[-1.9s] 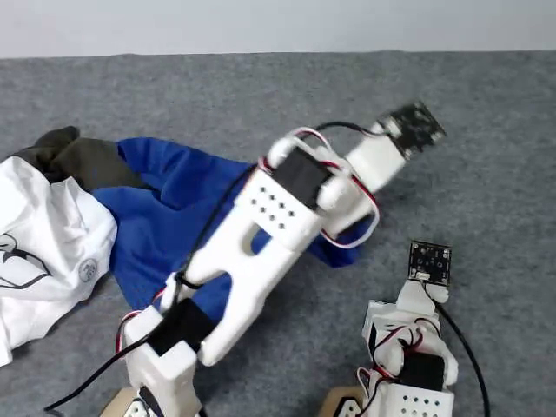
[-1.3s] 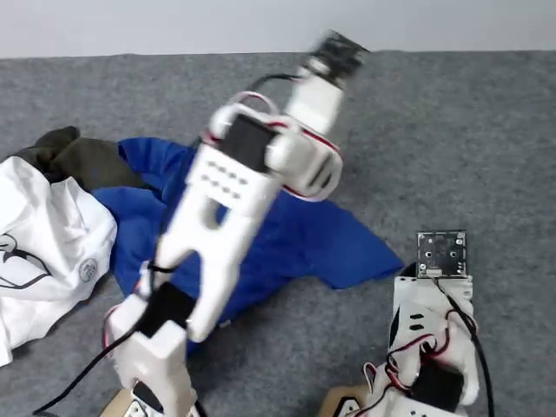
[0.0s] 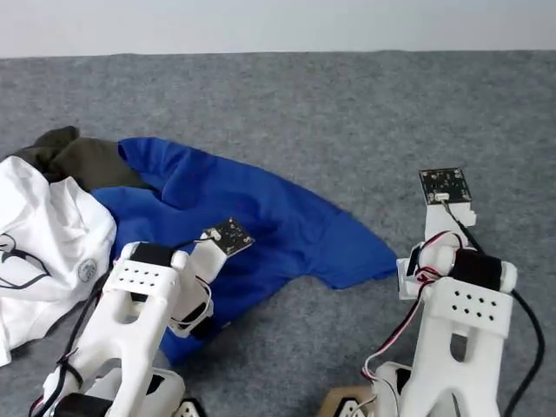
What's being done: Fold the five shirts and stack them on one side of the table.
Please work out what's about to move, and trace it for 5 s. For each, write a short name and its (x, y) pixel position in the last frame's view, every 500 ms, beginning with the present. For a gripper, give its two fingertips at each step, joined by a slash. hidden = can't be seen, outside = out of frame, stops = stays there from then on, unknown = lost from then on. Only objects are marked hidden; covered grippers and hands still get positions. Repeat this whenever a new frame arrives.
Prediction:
blue t-shirt: (230, 233) (230, 233) (228, 229) (224, 224) (217, 221) (211, 221) (211, 221) (211, 221) (211, 220) (200, 203) (229, 149)
left gripper: (181, 323)/(205, 339) (187, 333)/(200, 342) (173, 318)/(182, 323) (146, 286)/(154, 289) (121, 272)/(129, 274) (106, 271)/(114, 272) (106, 272)/(114, 273) (106, 273)/(114, 274) (106, 273)/(114, 274) (99, 217)/(107, 219) (76, 90)/(88, 93)
right gripper: (403, 269)/(412, 271) (403, 269)/(412, 271) (395, 265)/(404, 266) (382, 257)/(391, 256) (355, 255)/(366, 252) (328, 265)/(340, 261) (313, 289)/(327, 282) (298, 313)/(313, 304) (307, 293)/(314, 289) (331, 211)/(339, 208) (405, 99)/(415, 96)

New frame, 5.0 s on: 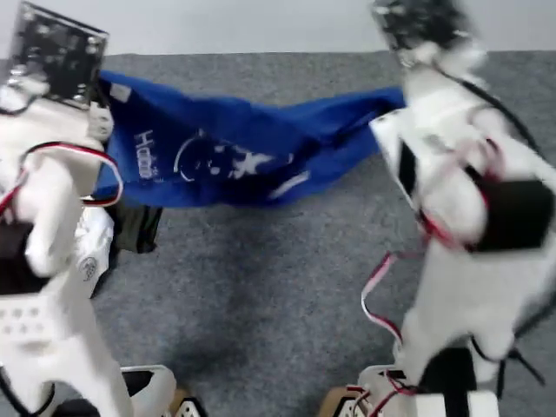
blue t-shirt: (229, 149) (275, 181) (300, 201) (294, 202) (289, 204) (295, 177) (314, 145) (316, 137) (301, 170) (300, 200) (300, 211)
left gripper: (76, 90)/(88, 93) (35, 88)/(48, 89) (31, 89)/(43, 89) (81, 93)/(92, 94) (131, 97)/(140, 99) (144, 62)/(154, 63) (126, 17)/(137, 19) (67, 4)/(81, 5) (16, 11)/(32, 14) (31, 86)/(45, 88) (70, 111)/(82, 112)
right gripper: (405, 99)/(415, 96) outside outside outside (419, 113)/(428, 110) (447, 81)/(457, 78) (505, 47)/(517, 45) outside outside outside outside

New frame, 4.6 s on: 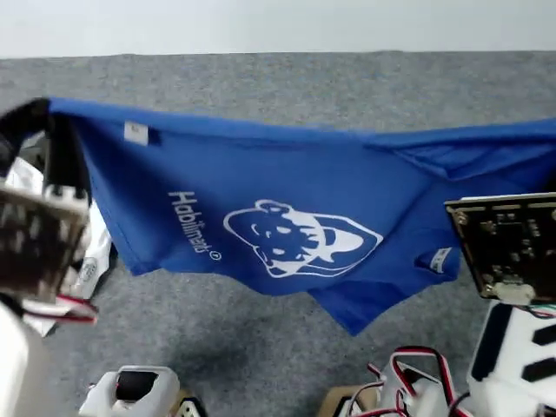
blue t-shirt: (301, 205) (300, 213) (299, 221) (297, 209) (296, 164) (295, 160) (294, 183) (294, 206) (294, 211) stops
left gripper: (37, 104)/(50, 106) (78, 112)/(90, 114) (119, 120)/(129, 122) (146, 98)/(156, 102) (155, 48)/(165, 52) (159, 68)/(169, 73) (159, 136)/(169, 140) (160, 204)/(169, 208) (172, 210)/(185, 218) (188, 200)/(205, 213) (226, 207)/(243, 226)
right gripper: outside outside (460, 94)/(470, 91) (437, 70)/(446, 67) (410, 22)/(420, 20) (399, 54)/(408, 53) (398, 138)/(407, 138) (396, 223)/(405, 223) (406, 230)/(418, 230) (419, 219)/(435, 218) (448, 215)/(466, 215)

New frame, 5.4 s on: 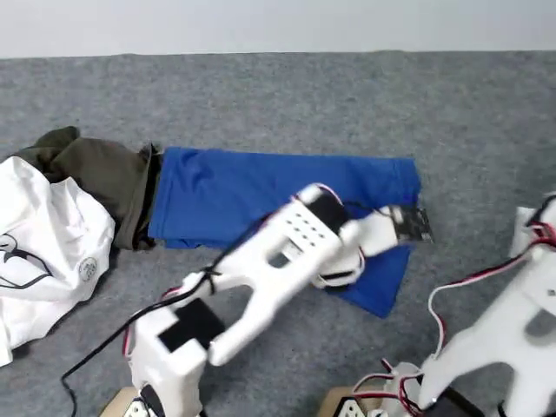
blue t-shirt: (294, 211) (294, 210) (288, 204) (284, 198) stops
left gripper: (328, 266)/(332, 294) (341, 273)/(345, 295) (355, 252)/(358, 263) (342, 213)/(346, 220) (316, 197)/(324, 209) (295, 186)/(307, 202) (292, 174)/(305, 189) (304, 188)/(316, 203) (285, 193)/(298, 208) (284, 182)/(297, 197) (186, 165)/(213, 172)
right gripper: (521, 238)/(537, 246) (533, 247)/(547, 256) (535, 249)/(549, 258) (535, 249)/(549, 258) (535, 249)/(549, 258) (531, 251)/(545, 260) (513, 259)/(527, 268) stops

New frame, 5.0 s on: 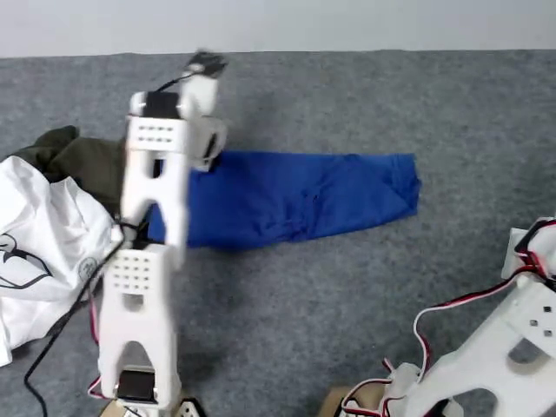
blue t-shirt: (281, 195) (281, 195) (281, 195) (281, 195) (284, 195) (284, 195) (282, 195) (281, 195) (289, 191) (316, 189) (341, 189)
left gripper: (186, 165)/(213, 172) (162, 196)/(198, 202) (176, 200)/(196, 204) (189, 202)/(200, 205) (200, 199)/(212, 204) (198, 200)/(216, 205) (176, 205)/(206, 211) (180, 206)/(199, 210) (201, 182)/(211, 185) (266, 179)/(274, 184) (337, 196)/(344, 203)

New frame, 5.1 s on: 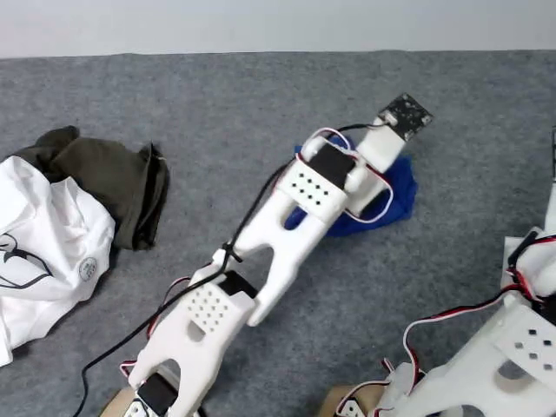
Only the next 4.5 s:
blue t-shirt: (346, 189) (345, 195) (345, 200) (345, 200) (345, 200) (347, 201) (352, 203) stops
left gripper: (351, 200)/(358, 207) (354, 206)/(372, 222) (322, 183)/(346, 202) (241, 163)/(269, 175) (137, 198)/(165, 203) (79, 234)/(105, 235) (62, 244)/(87, 244) (54, 251)/(78, 250) (58, 253)/(82, 252) (61, 255)/(85, 254)
right gripper: (509, 267)/(525, 273) (509, 267)/(525, 273) (509, 267)/(525, 273) (452, 225)/(469, 228) (384, 193)/(402, 192) (360, 182)/(376, 180) (370, 182)/(383, 179) (378, 187)/(391, 185) (384, 200)/(401, 199) (389, 210)/(408, 211)

